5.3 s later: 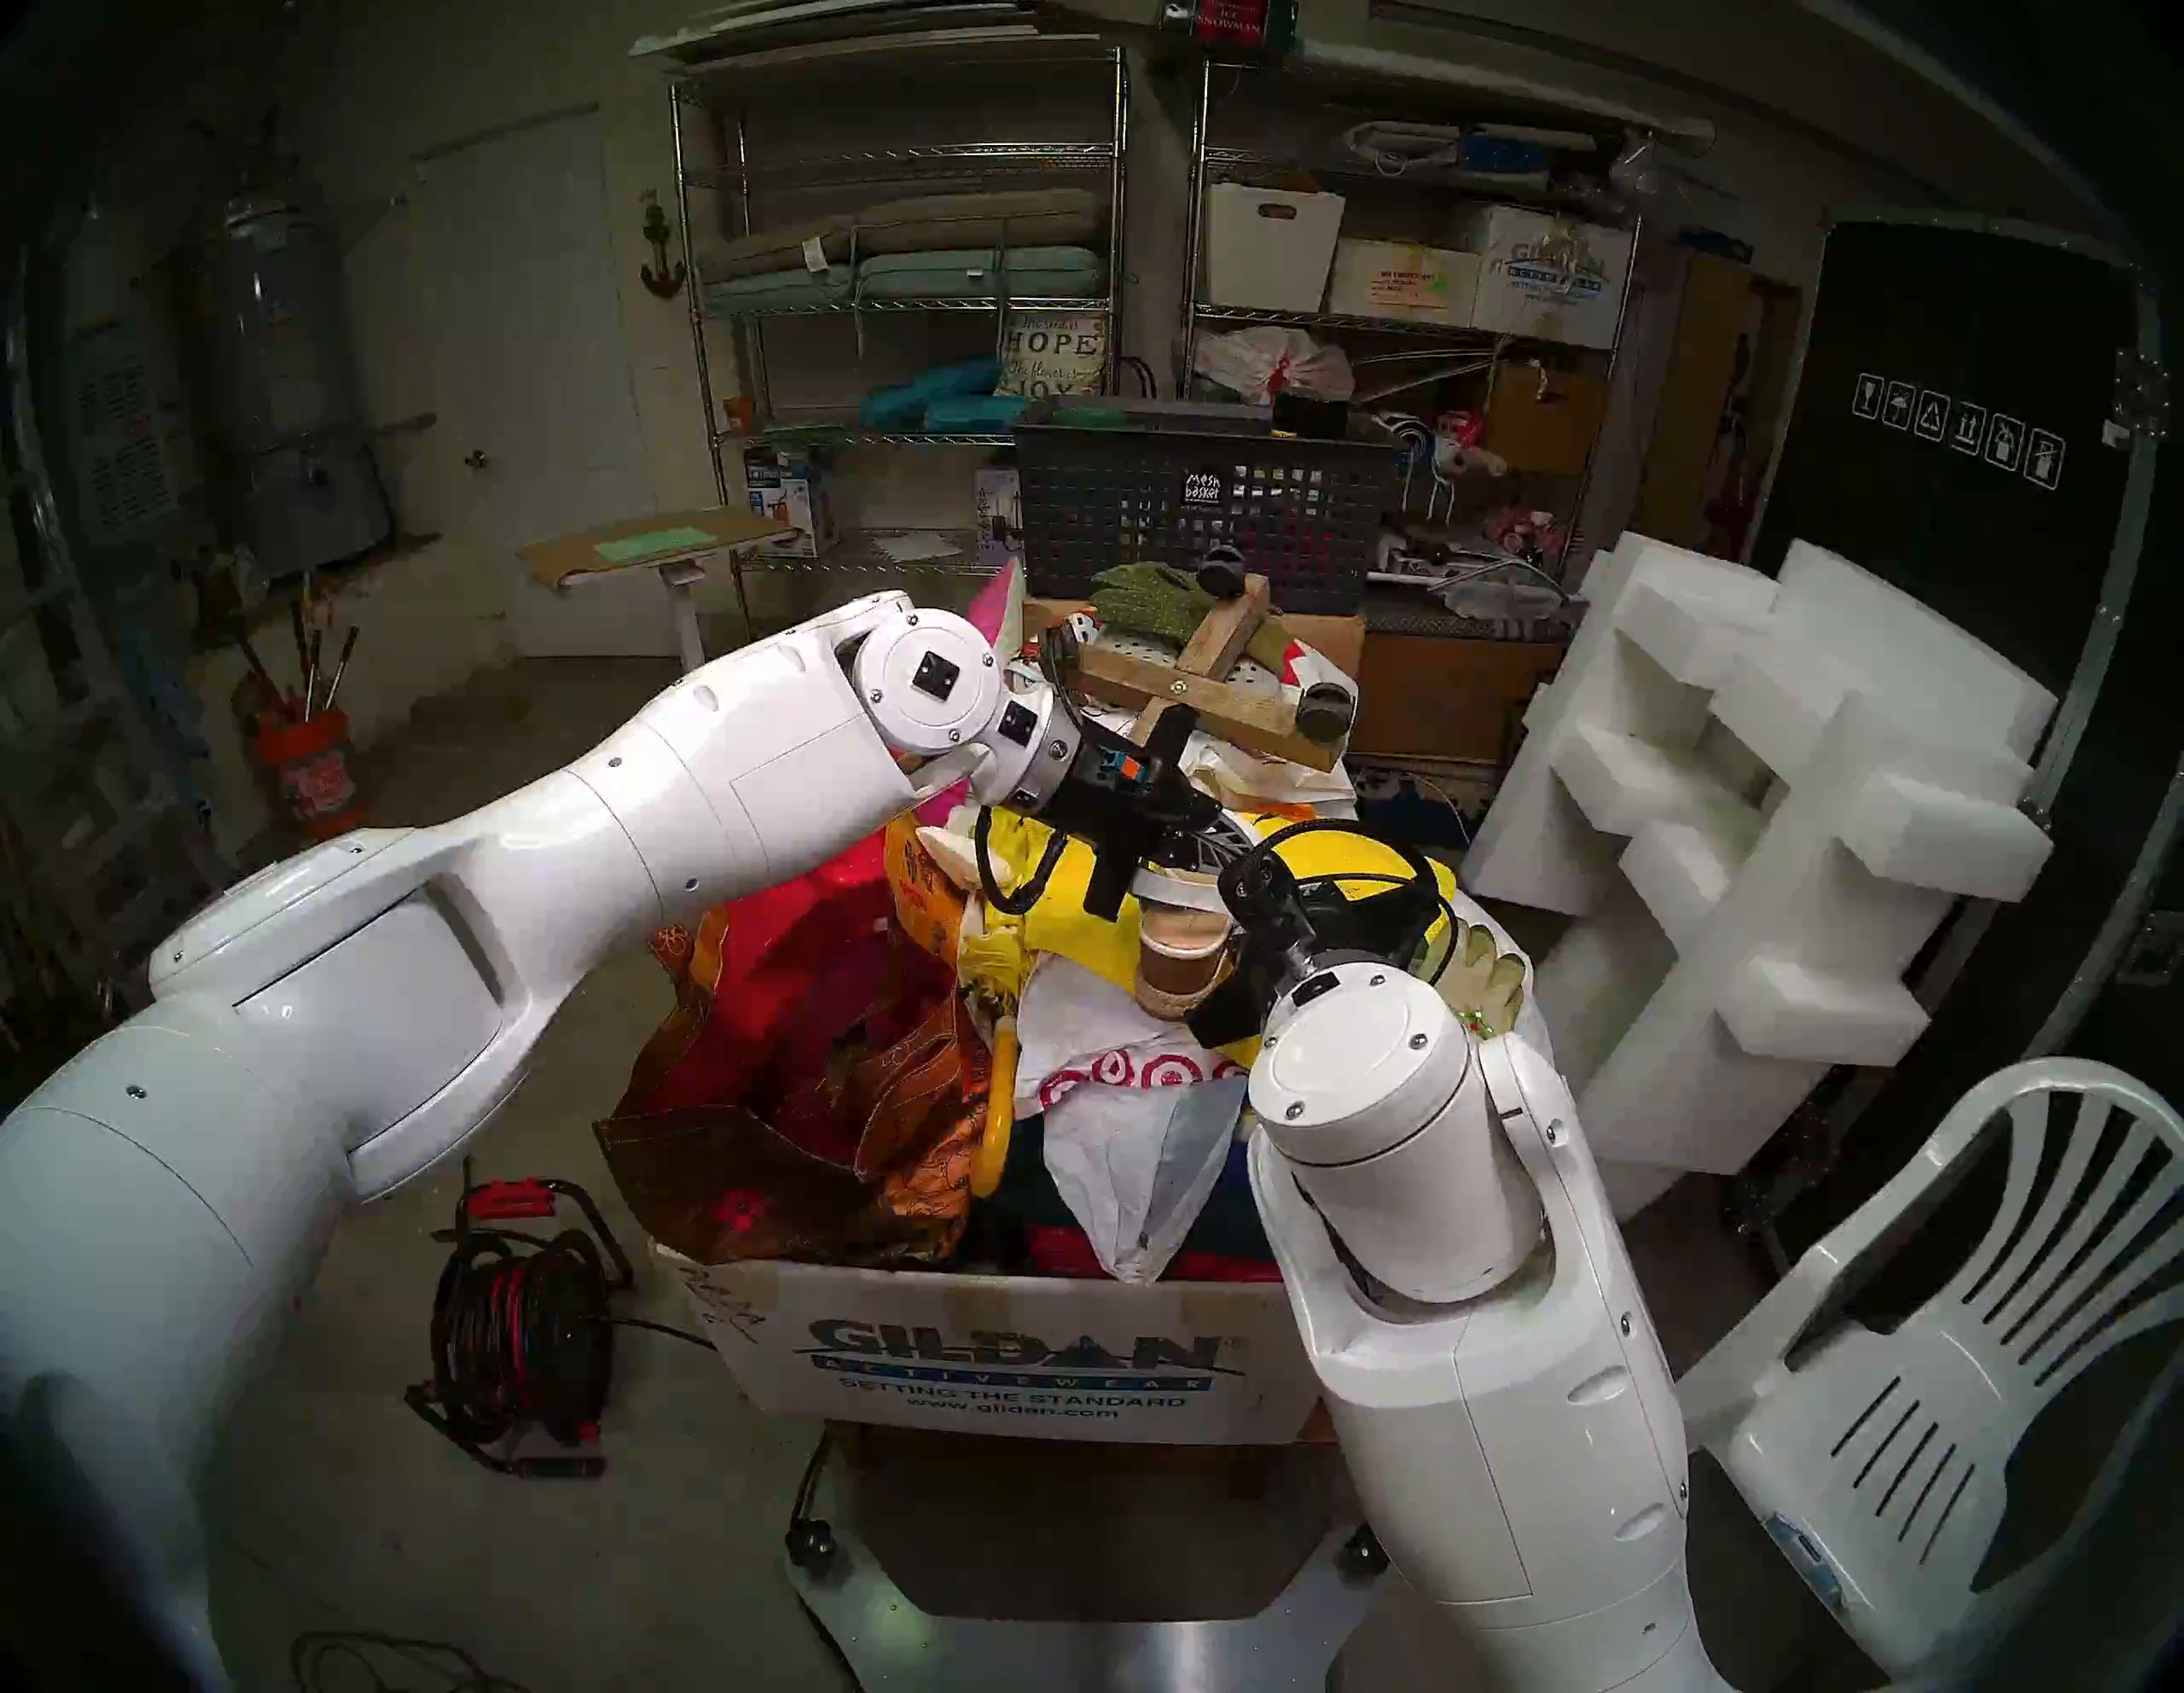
robot's right gripper: (1294, 890)/(1258, 911) (1280, 885)/(1263, 896) (1291, 871)/(1287, 873) (1269, 865)/(1265, 867) (1248, 868)/(1244, 871) (1263, 860)/(1260, 862) (1283, 856)/(1279, 858) (1274, 868)/(1270, 870) (1273, 863)/(1269, 865) (1285, 867)/(1265, 879) (1297, 864)/(1267, 883)

